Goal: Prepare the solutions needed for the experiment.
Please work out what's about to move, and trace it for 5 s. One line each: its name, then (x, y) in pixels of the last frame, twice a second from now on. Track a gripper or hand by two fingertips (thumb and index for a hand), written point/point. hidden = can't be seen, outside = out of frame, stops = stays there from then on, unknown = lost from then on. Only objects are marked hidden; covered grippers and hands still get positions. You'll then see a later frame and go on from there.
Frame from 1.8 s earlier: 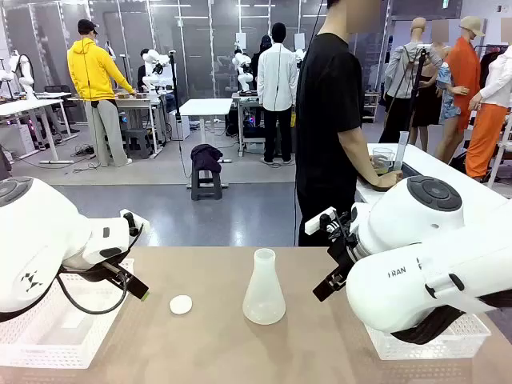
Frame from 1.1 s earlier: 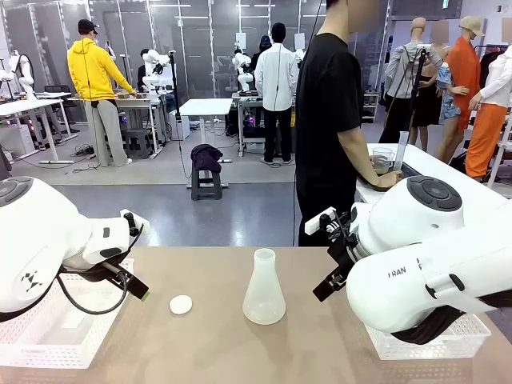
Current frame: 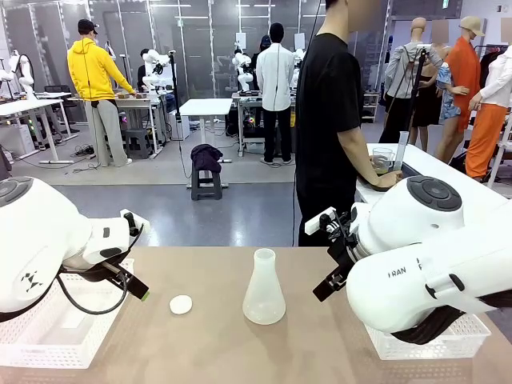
hand on the left: (397, 173)/(404, 178) (398, 173)/(406, 177) (396, 177)/(403, 182) (394, 180)/(401, 184) (394, 176)/(402, 180) (396, 170)/(405, 173) (395, 164)/(403, 167) (392, 162)/(400, 165) stops
hand on the right: outside outside outside outside (370, 161)/(376, 163) (372, 159)/(383, 157) stops
robot's left gripper: (145, 297)/(119, 280) (163, 282)/(137, 269) (153, 246)/(134, 246) (138, 233)/(134, 246) (140, 209)/(146, 227) (157, 217)/(164, 240) (154, 212)/(161, 234) stops
robot's right gripper: (345, 277)/(318, 296) (341, 271)/(312, 287) (326, 246)/(301, 238) (333, 225)/(330, 194) (311, 241)/(310, 208) (314, 232)/(314, 199) (313, 234)/(313, 201) (314, 234)/(314, 201) (314, 235)/(314, 201) (314, 235)/(314, 201) (350, 251)/(341, 238)

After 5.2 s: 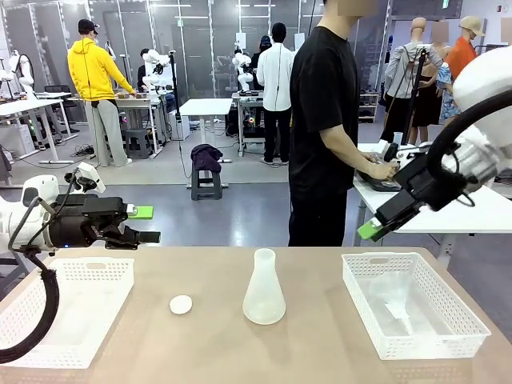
plastic graduated cylinder: (394, 154) hidden (329, 150) (277, 153) (238, 156) (229, 170) (221, 181) (210, 190) (200, 198) (203, 201) (209, 202)
clear measuring beaker with handle: (382, 161) (382, 159) (360, 157) (315, 160) (282, 159) (279, 176) (282, 185) (278, 189) (275, 193) (276, 196) (278, 199)
hand on the left: (390, 162)/(399, 166) (382, 161)/(389, 165) (330, 154)/(334, 162) (280, 156)/(279, 163) (242, 158)/(240, 166) (235, 173)/(231, 181) (228, 184)/(222, 195) (218, 192)/(213, 203) (208, 201)/(203, 211) (211, 203)/(206, 213) (217, 204)/(212, 214)
hand on the right: (373, 158)/(384, 157) (372, 153)/(386, 152) (351, 149)/(370, 151) (310, 150)/(329, 155) (281, 151)/(293, 156) (278, 165)/(289, 171) (279, 172)/(292, 180) (273, 175)/(291, 184) (267, 177)/(289, 188) (268, 180)/(290, 192) (270, 184)/(292, 196)
robot's right gripper: (372, 240)/(363, 236) (384, 233)/(375, 243) (387, 234)/(379, 242) (394, 218)/(395, 236) (387, 218)/(390, 236) (388, 217)/(391, 235) (386, 231)/(399, 250) (389, 251)/(402, 269) (387, 270)/(401, 287) (387, 283)/(399, 298) (391, 290)/(398, 298)

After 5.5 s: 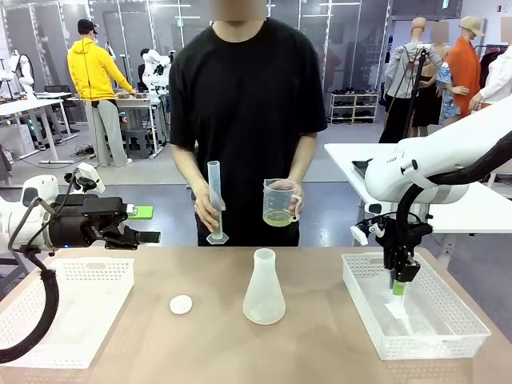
clear plastic funnel: (394, 297) (395, 289) (392, 259) (410, 216) (410, 192) (374, 181) (338, 170) (283, 170) (263, 178) (261, 181) (262, 192)
plastic graduated cylinder: (216, 203) (220, 206) (214, 209) (212, 213) stops
hand on the right: (272, 187)/(294, 200) (282, 191)/(301, 204) (278, 191)/(299, 204) (275, 190)/(298, 204) stops
robot's right gripper: (395, 294)/(395, 294) (397, 289)/(398, 291) (395, 258)/(395, 260) (411, 218)/(411, 220) (414, 196)/(414, 198) (413, 197)/(413, 199) (353, 174)/(353, 177) (287, 174)/(288, 177) (266, 186)/(267, 189) (267, 188)/(269, 191) (268, 197)/(269, 200)

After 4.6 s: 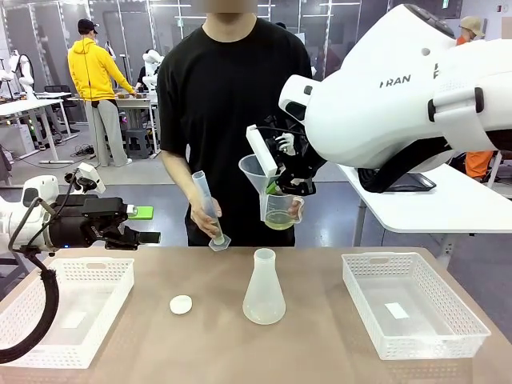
clear plastic funnel: (261, 182) (262, 194) (263, 209) (264, 219) (263, 226) (262, 241) (262, 249) stops
clear measuring beaker with handle: (281, 206) (281, 206) (281, 206) (281, 206) hidden hidden hidden hidden hidden (286, 205) (295, 202)
hand on the left: (220, 213)/(215, 222) (221, 213)/(216, 222) (222, 213)/(217, 222) (222, 213)/(218, 222) (222, 213)/(218, 222) (222, 214)/(218, 223) (222, 214)/(217, 224) (221, 214)/(216, 223) (221, 214)/(215, 223) (219, 214)/(214, 224) (210, 204)/(206, 222)
hand on the right: (272, 190)/(293, 203) (272, 190)/(292, 204) (272, 190)/(293, 204) outside outside outside outside outside outside outside (288, 186)/(314, 198)
robot's right gripper: (267, 189)/(268, 191) (268, 200)/(269, 203) (268, 215)/(269, 218) (268, 224)/(269, 226) (266, 231)/(267, 234) (264, 232)/(268, 241) (264, 231)/(269, 245) (264, 231)/(269, 245) (264, 231)/(269, 245) (259, 215)/(267, 234) (286, 193)/(292, 217)

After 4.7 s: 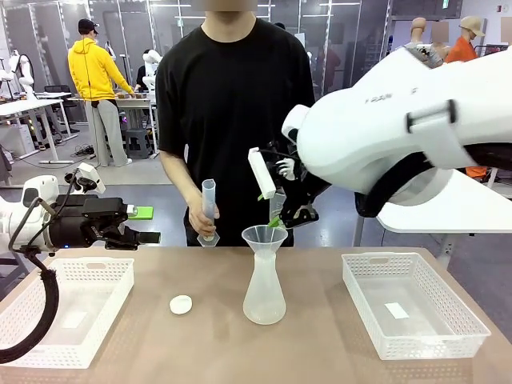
plastic graduated cylinder: (209, 214) (202, 210) (205, 209) (205, 212) (205, 211) (205, 210) (205, 209) (205, 207) (206, 206) (207, 205) (208, 202)
clear measuring beaker with handle: (286, 205) (300, 200) (310, 203) (314, 209) (312, 208) (311, 207) (310, 206) (310, 206) (307, 206) (304, 204) (299, 205)
hand on the left: (218, 214)/(213, 224) (206, 198)/(202, 220) (207, 201)/(201, 223) (214, 205)/(202, 223) (215, 205)/(202, 222) (216, 203)/(202, 220) (216, 202)/(202, 219) (217, 201)/(202, 218) (218, 201)/(202, 217) (219, 200)/(203, 215) (222, 198)/(204, 212)
hand on the right: outside (288, 186)/(314, 198) (291, 195)/(324, 190) (289, 214)/(319, 194) (288, 216)/(313, 193) (288, 214)/(307, 193) (288, 213)/(303, 194) (288, 213)/(301, 194) (287, 212)/(296, 193) (288, 215)/(289, 191) (287, 217)/(279, 192)
robot's right gripper: (262, 203)/(270, 225) (310, 193)/(313, 217) (341, 199)/(334, 211) (354, 209)/(344, 201) (350, 208)/(341, 202) (352, 222)/(349, 204) (353, 222)/(353, 200) stops

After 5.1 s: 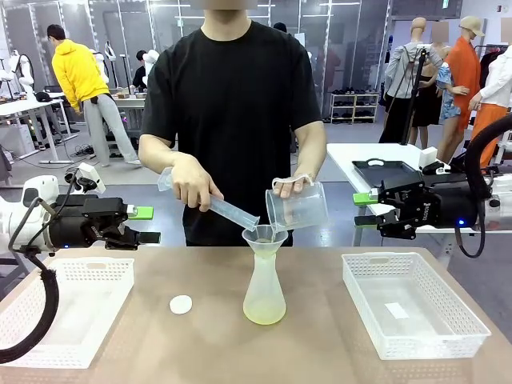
plastic graduated cylinder: (209, 202) (210, 202) (213, 202) (205, 201) (204, 200) (214, 202) (255, 202) (354, 214) (364, 245) (370, 250) (369, 250)
clear measuring beaker with handle: (298, 205) (296, 206) (305, 191) (300, 195) (294, 190) (290, 196) (330, 202) (406, 232) (402, 266) (403, 271) (403, 271)
hand on the left: (222, 198)/(205, 211) (224, 198)/(206, 212) (219, 195)/(212, 214) (207, 198)/(208, 210) (210, 197)/(206, 205) (219, 197)/(217, 205) (257, 197)/(259, 202) (351, 201)/(355, 212) (365, 234)/(369, 245) (366, 246)/(371, 257) (256, 237)/(253, 243)
hand on the right: (286, 218)/(277, 193) (286, 218)/(274, 194) (285, 189)/(315, 180) (288, 181)/(317, 195) (282, 178)/(309, 189) (279, 183)/(307, 196) (316, 190)/(343, 196) (385, 218)/(423, 222) (381, 250)/(419, 254) (380, 249)/(428, 252) (319, 241)/(331, 244)
robot's right gripper: (353, 222)/(353, 200) (353, 222)/(353, 200) (353, 222)/(353, 200) (353, 222)/(352, 200) (353, 222)/(352, 200) (352, 220)/(351, 199) (347, 200)/(336, 184) (328, 194)/(311, 185) (328, 196)/(311, 187) (321, 202)/(304, 197) (307, 217)/(289, 213)

